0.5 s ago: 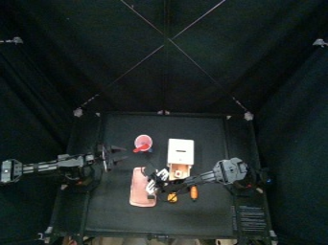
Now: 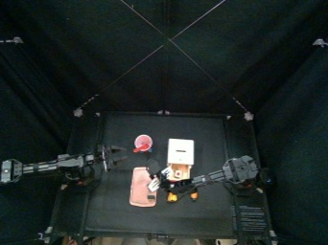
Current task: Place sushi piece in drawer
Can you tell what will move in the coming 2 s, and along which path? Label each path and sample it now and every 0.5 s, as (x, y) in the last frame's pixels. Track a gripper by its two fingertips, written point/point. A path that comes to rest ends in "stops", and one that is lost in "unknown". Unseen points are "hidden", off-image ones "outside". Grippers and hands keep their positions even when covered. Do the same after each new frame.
robot's right gripper: (147, 177)/(151, 172) (164, 175)/(170, 171) (175, 173)/(180, 170) (174, 174)/(184, 169) (175, 174)/(184, 169)

